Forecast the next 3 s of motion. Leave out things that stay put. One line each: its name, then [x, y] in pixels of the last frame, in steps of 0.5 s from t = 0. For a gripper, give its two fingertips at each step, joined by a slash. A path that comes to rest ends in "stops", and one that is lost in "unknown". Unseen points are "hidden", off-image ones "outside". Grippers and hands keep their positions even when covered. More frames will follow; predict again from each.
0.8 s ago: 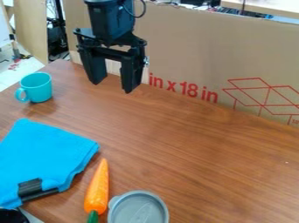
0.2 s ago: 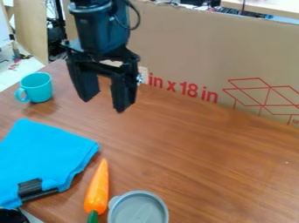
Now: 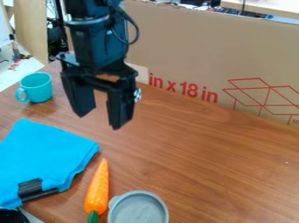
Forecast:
can with gray lid: [139, 218] [139, 218] [139, 218] [139, 218] [153, 196] [172, 160] [184, 138]
black robot gripper: [82, 116]/[116, 129] [67, 183]/[103, 207] outside outside [113, 200]/[148, 221] [138, 161]/[168, 179] [153, 138]/[180, 153]

